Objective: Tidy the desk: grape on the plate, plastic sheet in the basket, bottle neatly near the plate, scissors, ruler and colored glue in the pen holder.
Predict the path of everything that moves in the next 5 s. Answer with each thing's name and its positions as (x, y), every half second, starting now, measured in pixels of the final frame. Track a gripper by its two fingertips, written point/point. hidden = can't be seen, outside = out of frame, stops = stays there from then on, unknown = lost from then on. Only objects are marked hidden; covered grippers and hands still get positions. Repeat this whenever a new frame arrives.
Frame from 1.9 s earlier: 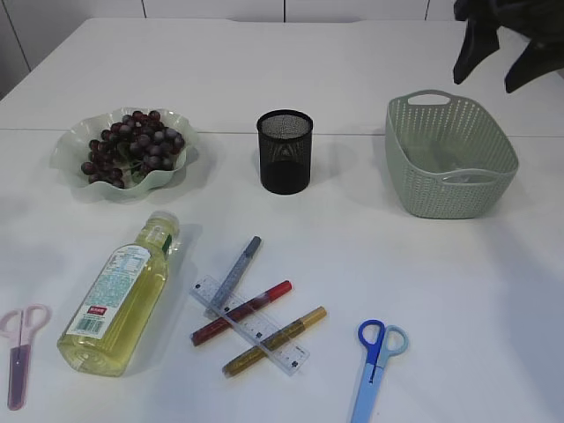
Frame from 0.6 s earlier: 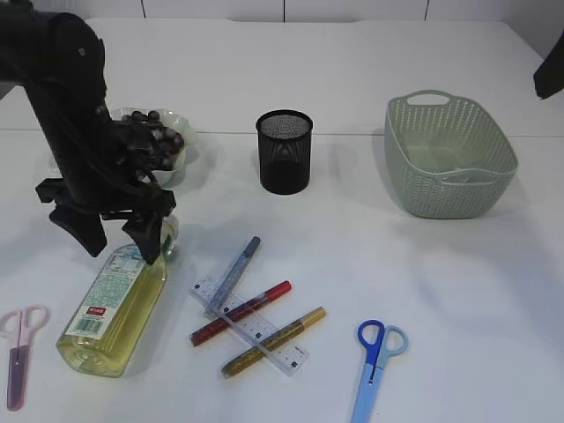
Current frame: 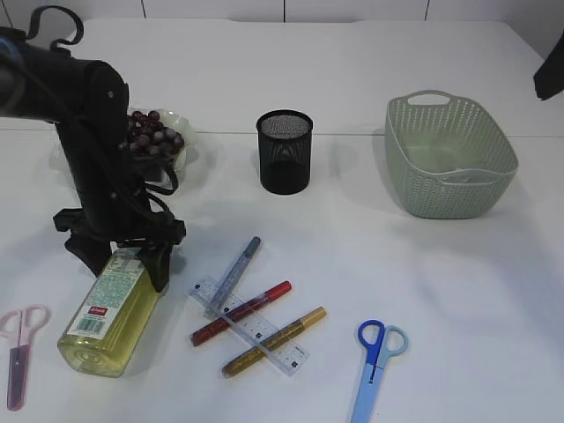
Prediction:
bottle of yellow liquid: (121, 300) (117, 298) (110, 284) (102, 269) (95, 255) (74, 217) (59, 177) (62, 134) (53, 132) (55, 169) (85, 180)
robot's left gripper: (112, 279)/(157, 284) (115, 284)/(160, 289) (121, 284)/(156, 288) (123, 267)/(158, 270) (98, 235)/(136, 239) (72, 201)/(112, 205) (45, 172)/(83, 173) (51, 117)/(89, 121) (33, 117)/(72, 118) (40, 163)/(78, 162) (74, 167)/(108, 168)
robot's right gripper: (545, 88)/outside (545, 88)/outside (545, 88)/outside (542, 111)/outside (544, 113)/outside (546, 114)/outside stops

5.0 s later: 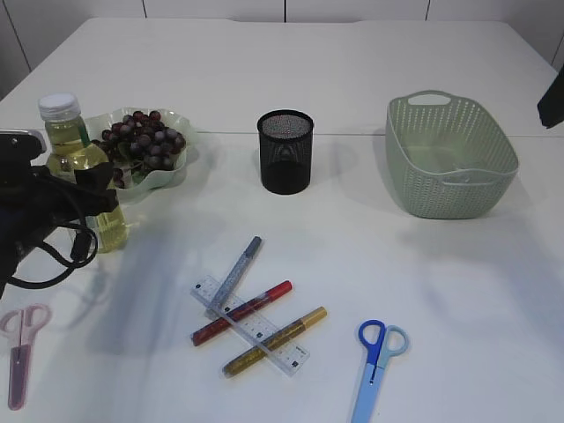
robot's left gripper: (74, 167)/(108, 168) (78, 165)/(112, 167) (78, 165)/(116, 167) (73, 164)/(115, 165) (71, 162)/(114, 164) (68, 151)/(111, 154) (49, 105)/(95, 107) (29, 70)/(77, 71) (11, 63)/(61, 63) outside/(34, 86) outside

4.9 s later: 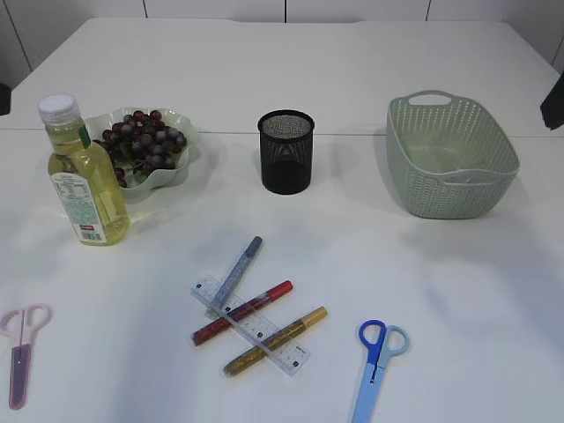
robot's left gripper: outside outside outside outside outside outside outside/(7, 324) outside/(21, 321) outside/(12, 326) outside/(13, 327) outside/(21, 338)

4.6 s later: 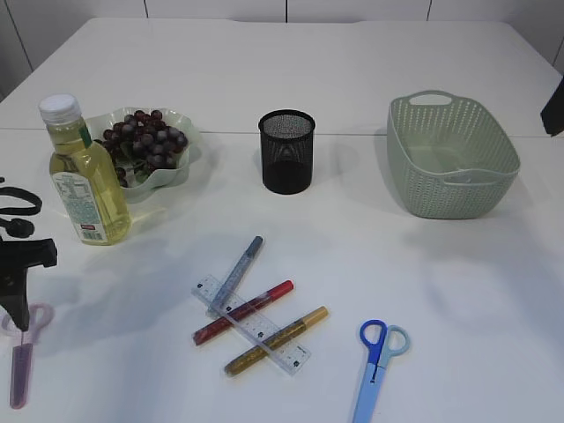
robot's left gripper: outside/(18, 323) outside/(22, 337) outside/(30, 336) outside/(35, 340) outside/(35, 346) outside/(35, 346) (1, 355)/(34, 346) (4, 357)/(37, 348) (7, 361)/(39, 352) (10, 358)/(40, 350) (11, 362)/(41, 354)

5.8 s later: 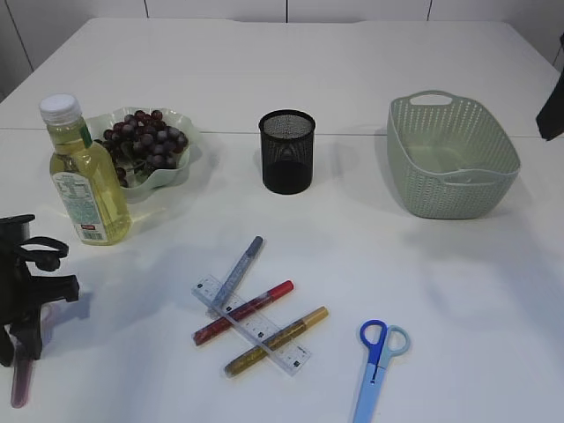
robot's left gripper: (9, 357)/(31, 352) (10, 356)/(31, 352) (17, 361)/(37, 355) (20, 360)/(34, 356) (10, 357)/(24, 355) (9, 357)/(24, 356) (10, 358)/(32, 357) (13, 358)/(30, 357) (15, 358)/(29, 357) (13, 361)/(28, 359) (3, 378)/(17, 378)

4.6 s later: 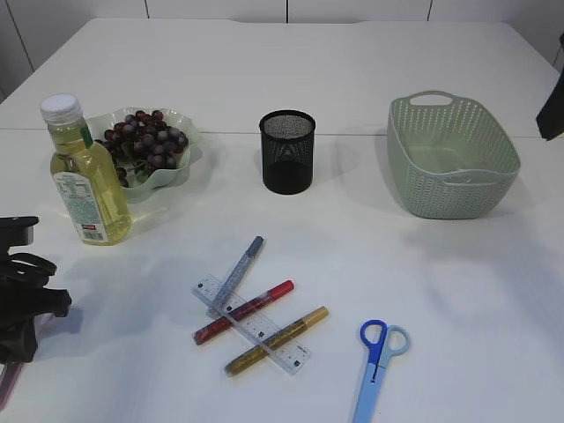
pink scissors: (18, 351) (31, 357) (43, 362) (56, 368) (68, 362) (75, 358) (78, 355) (77, 356) (75, 358) (72, 366) (78, 376)
robot's left gripper: (11, 364)/(26, 363) (4, 380)/(19, 380) (33, 381)/(47, 382) (49, 368)/(65, 368) (62, 361)/(84, 361) (65, 358)/(87, 358) (70, 351)/(92, 350) (70, 354)/(87, 354) (66, 356)/(81, 357) (66, 370)/(80, 372) (71, 371)/(85, 373)

